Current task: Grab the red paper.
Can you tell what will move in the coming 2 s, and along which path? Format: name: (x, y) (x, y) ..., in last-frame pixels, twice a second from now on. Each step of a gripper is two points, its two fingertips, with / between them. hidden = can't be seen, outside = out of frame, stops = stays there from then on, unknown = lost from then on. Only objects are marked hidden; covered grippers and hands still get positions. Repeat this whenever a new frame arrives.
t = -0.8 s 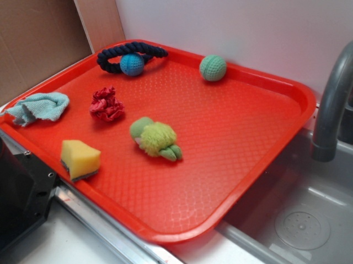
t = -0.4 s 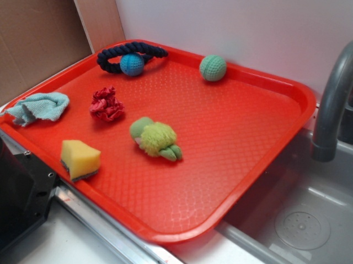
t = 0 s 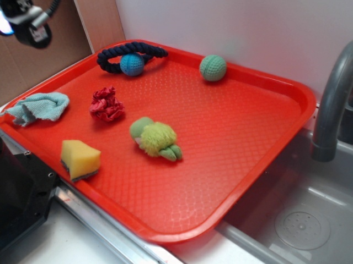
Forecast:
crumpled red paper: (106, 104) (105, 104) (104, 102) (100, 81) (95, 30)
black robot gripper: (0, 28)/(42, 46) (54, 73)/(94, 93) (85, 98)/(124, 119) (81, 75)/(123, 95) (73, 24)/(121, 40)

